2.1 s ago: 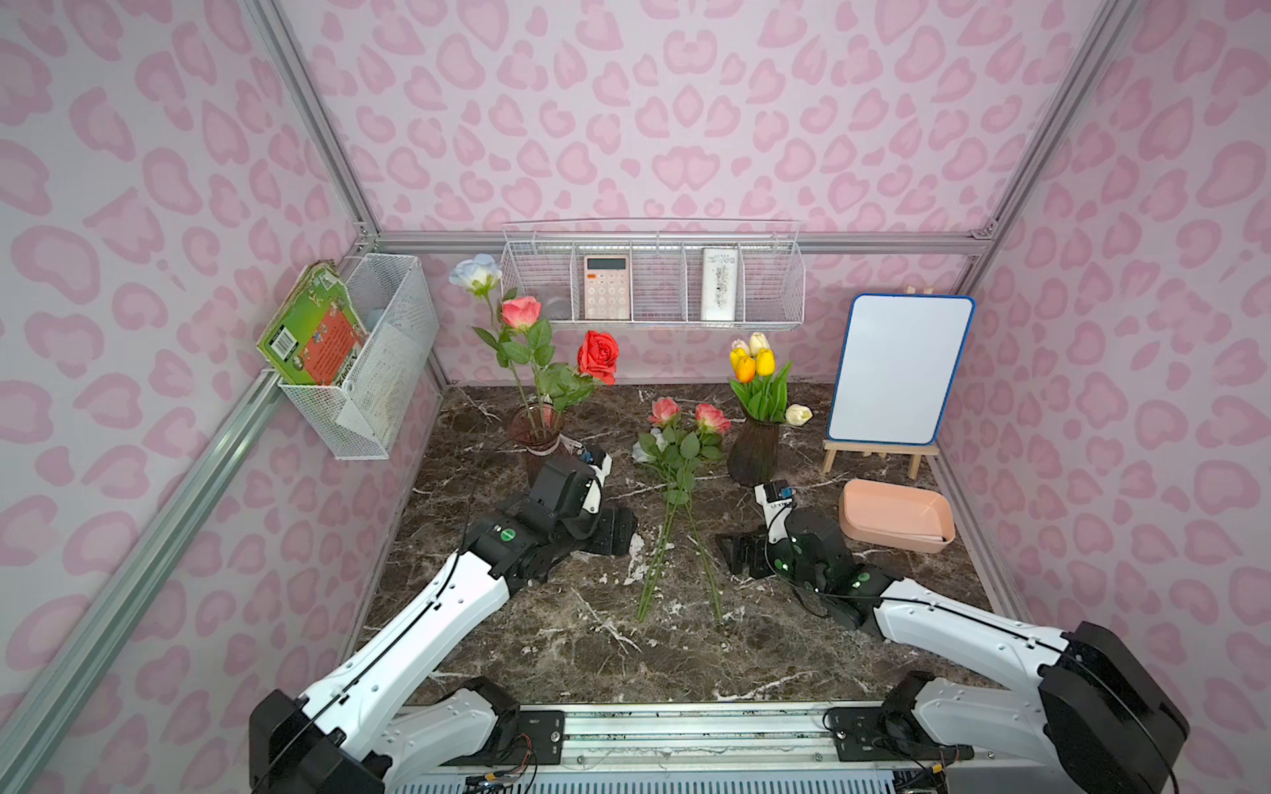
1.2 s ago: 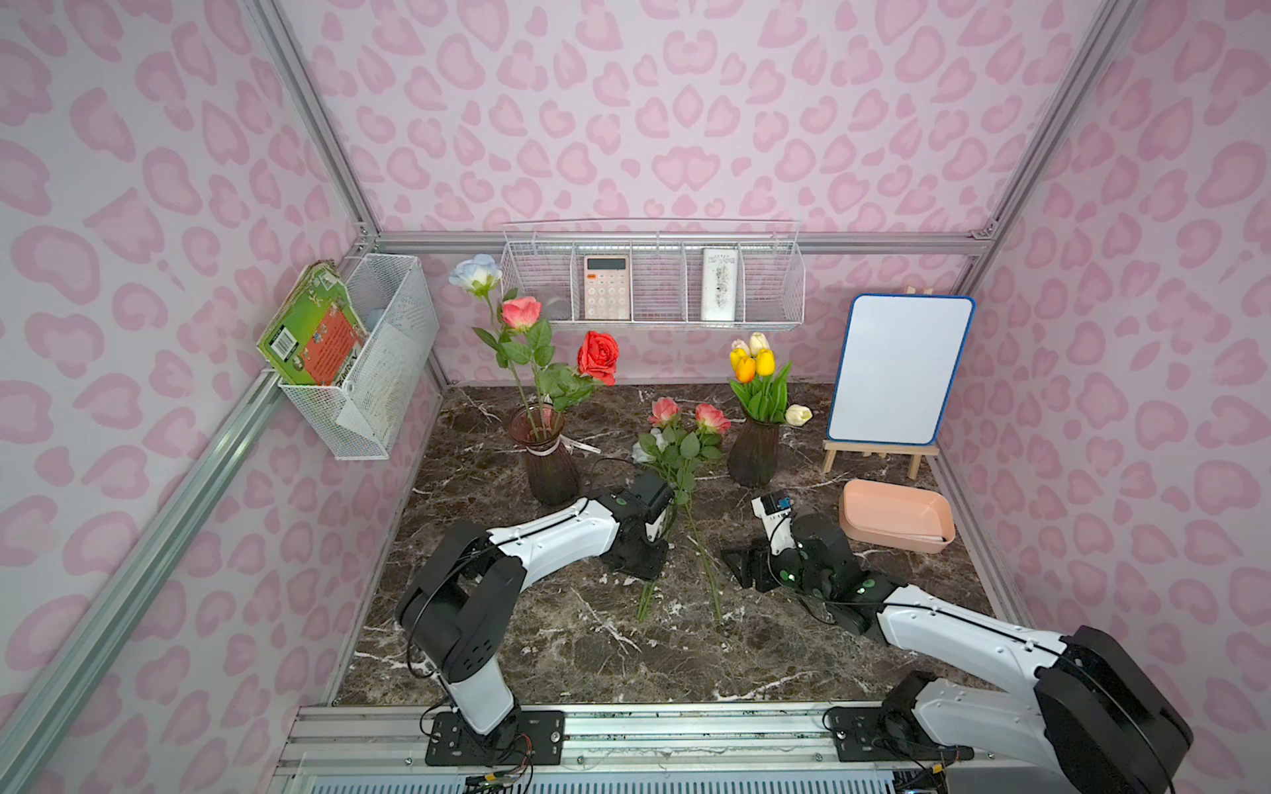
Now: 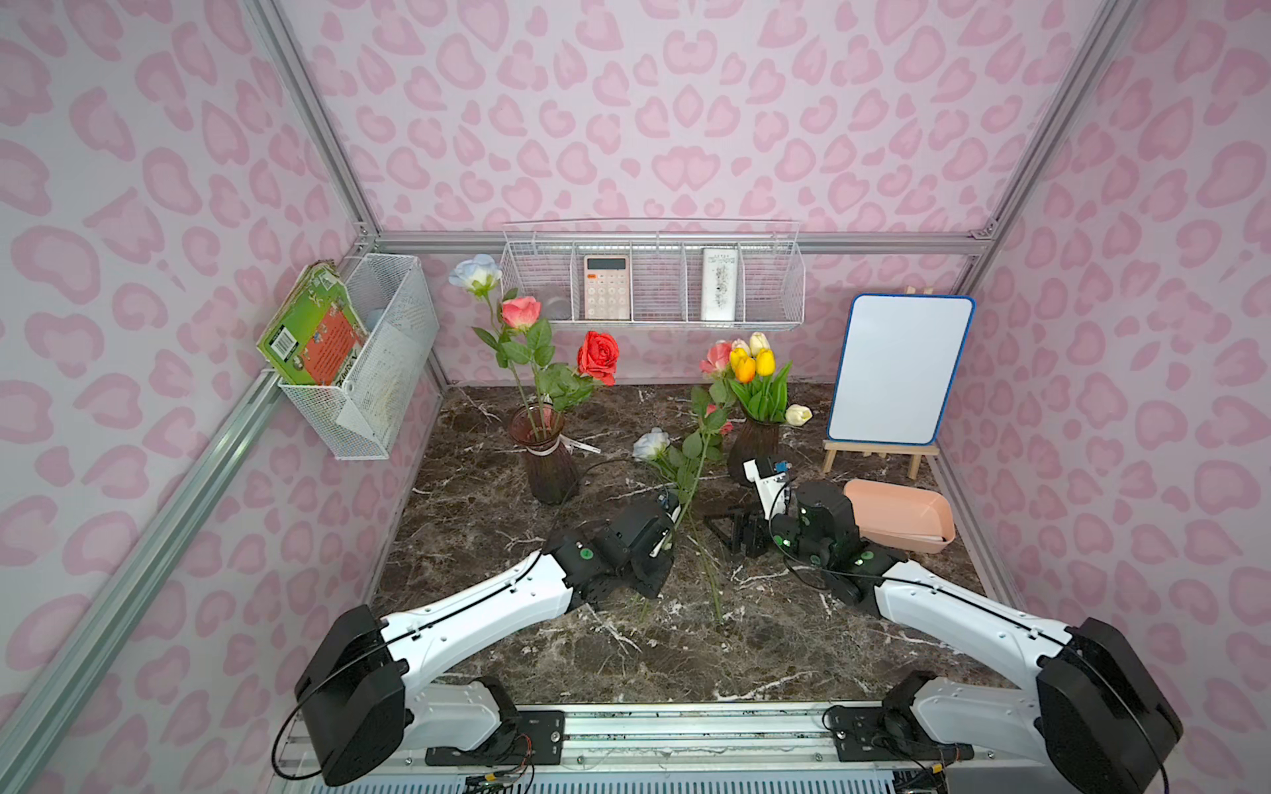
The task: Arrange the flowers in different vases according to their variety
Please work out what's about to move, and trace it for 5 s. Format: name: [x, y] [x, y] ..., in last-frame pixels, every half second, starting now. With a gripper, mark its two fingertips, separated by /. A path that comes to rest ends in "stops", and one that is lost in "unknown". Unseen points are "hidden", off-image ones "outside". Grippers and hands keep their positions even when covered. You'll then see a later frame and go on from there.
pink rose: [697, 461] [698, 452] [699, 445] [701, 421] [676, 351] [608, 254] [565, 293] [549, 341] [572, 391] stops
robot's left gripper: [655, 558]/[658, 559] [659, 562]/[662, 564] [650, 563]/[653, 565] [646, 557]/[654, 563] [543, 545]/[601, 554] [513, 558]/[571, 556] [515, 560]/[573, 559] [513, 561]/[570, 562] [519, 561]/[576, 563] [530, 559]/[586, 564] [561, 564]/[613, 573]
robot's right gripper: [705, 519]/[728, 510] [709, 478]/[720, 475] [700, 464]/[704, 463] [695, 458]/[696, 458] [681, 377]/[682, 376] [590, 301]/[593, 299] [555, 314]/[557, 313] [539, 359]/[545, 355] [554, 372]/[578, 358] [613, 429]/[647, 402] [707, 493]/[745, 474]

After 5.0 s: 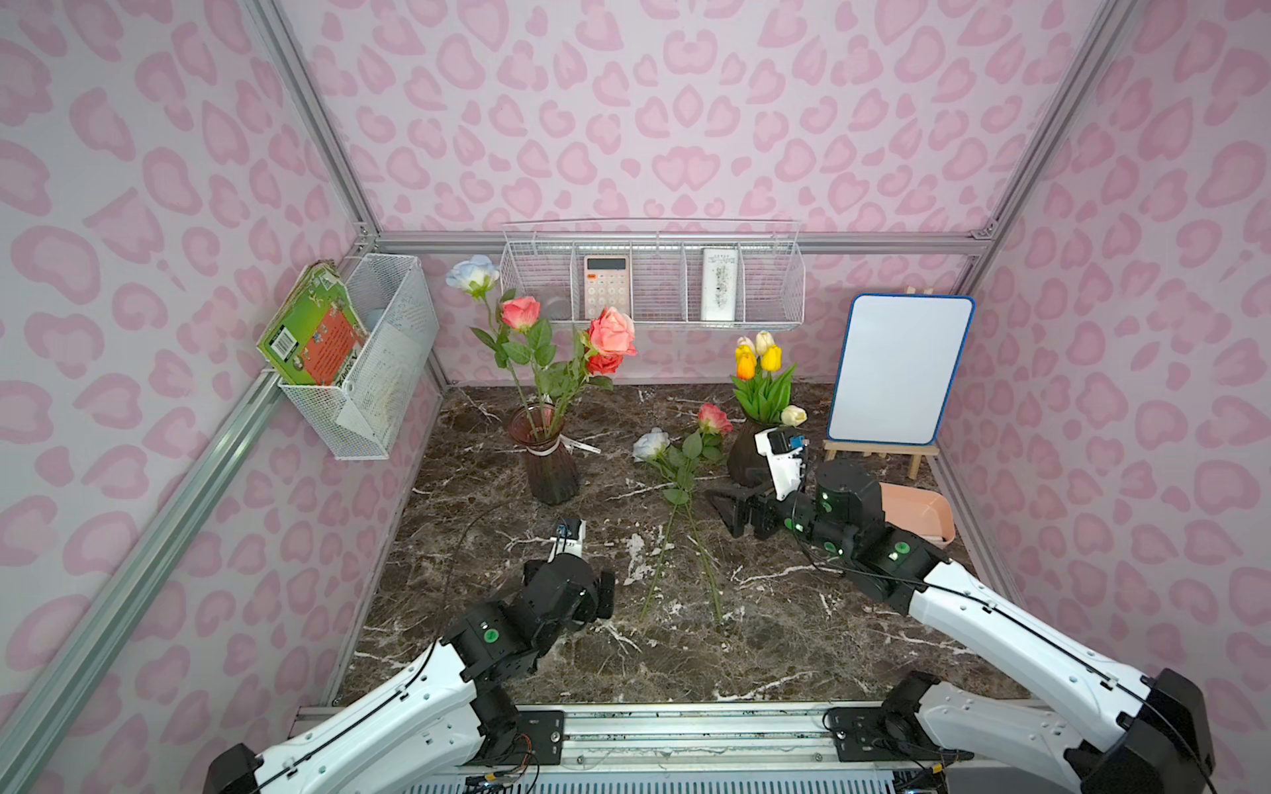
pink rose: [677, 504] [677, 504] [677, 504] [677, 504] [677, 504] [676, 494] [686, 439] [685, 347] [596, 273] [518, 218] [489, 238]
robot's left gripper: [561, 564]/[613, 573] [623, 567]/[666, 584] [651, 545]/[680, 557] [662, 527]/[680, 535] [666, 521]/[677, 526] [657, 514]/[660, 516] [659, 484]/[662, 485] [661, 416]/[665, 417] [599, 317]/[603, 318] [528, 294]/[531, 294] [515, 300]/[518, 300]
robot's right gripper: [707, 494]/[745, 474] [743, 523]/[787, 515] [761, 525]/[803, 520] [775, 520]/[817, 519] [776, 520]/[818, 520] [775, 520]/[817, 520] [769, 521]/[808, 522] [766, 522]/[804, 525] [770, 525]/[806, 529] [769, 528]/[804, 532] [761, 528]/[796, 531]

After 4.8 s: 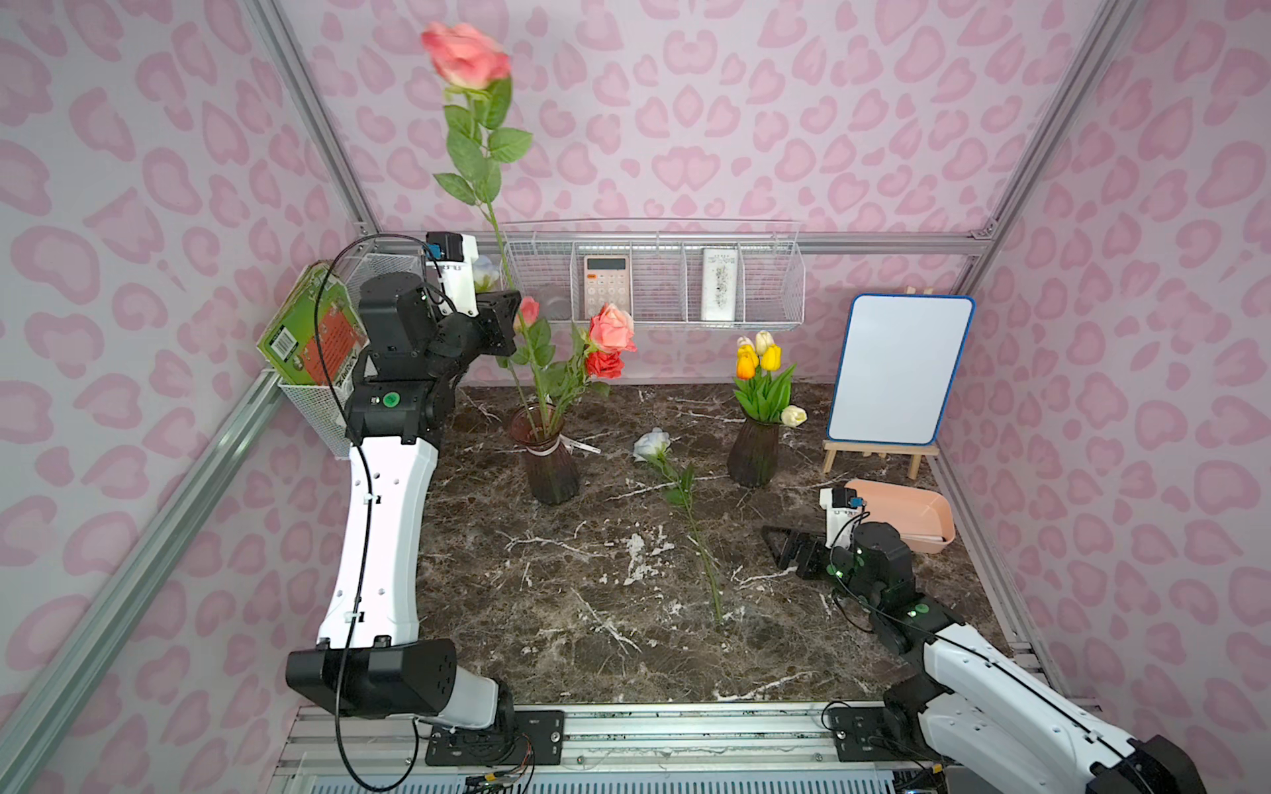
pink rose: [498, 228] [500, 276] [516, 332] [527, 371] stops
pale blue rose: [685, 518] [685, 518] [685, 518] [685, 518] [685, 518] [684, 518] [682, 520] [675, 493] [665, 479] [668, 467] [677, 440]
robot's left gripper: [513, 294]/[516, 294] [519, 312]/[522, 312] [517, 340]/[539, 342] [491, 400]/[536, 390] [512, 459]/[555, 445] [539, 482]/[587, 470] [561, 502]/[606, 490] [618, 519]/[650, 511] [666, 500]/[679, 497] [678, 489]/[679, 489] [702, 477]/[705, 478]
robot's right gripper: [763, 530]/[798, 534] [758, 526]/[792, 527] [741, 536]/[775, 533] [698, 546]/[731, 535] [689, 540]/[707, 533] [696, 562]/[708, 556] [703, 566]/[705, 565] [691, 538]/[693, 537] [680, 538]/[681, 537] [682, 540]/[683, 539] [702, 540]/[725, 527]

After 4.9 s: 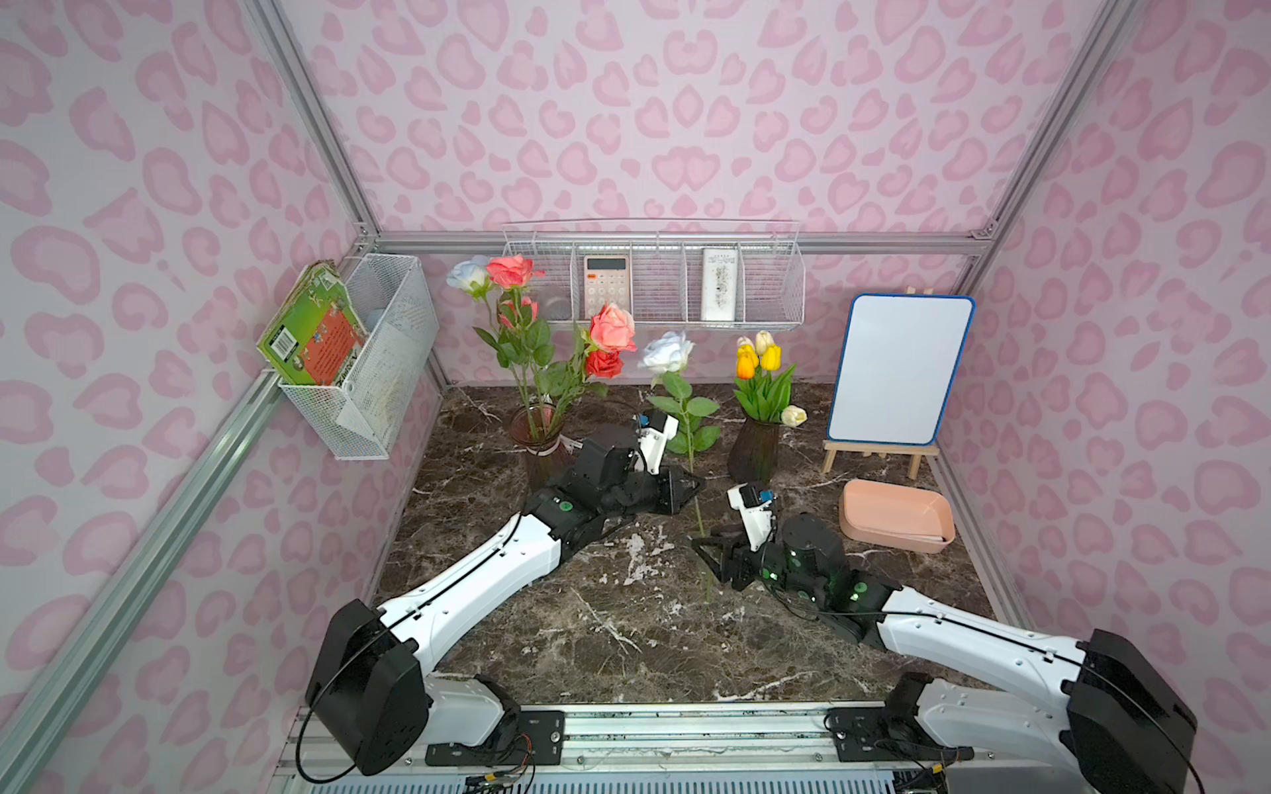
pale blue rose: [689, 453] [630, 391] [536, 335] [513, 321] [519, 339] [534, 369] [549, 391] stops
robot's left gripper: [702, 482]/[704, 482] [651, 427]/[655, 429] [539, 362]/[543, 363] [514, 331]/[519, 331] [522, 344]/[526, 344] [510, 364]/[546, 362] [488, 441]/[537, 425] [518, 512]/[566, 497] [482, 511]/[532, 494] [470, 511]/[520, 496] [488, 506]/[536, 499]
robot's right gripper: [694, 542]/[711, 532] [728, 532]/[763, 522] [739, 533]/[777, 523] [746, 534]/[784, 524] [749, 537]/[787, 527] [743, 539]/[779, 529] [733, 537]/[769, 524] [741, 503]/[785, 487] [823, 484]/[874, 483] [856, 498]/[907, 505] [855, 492]/[909, 496]

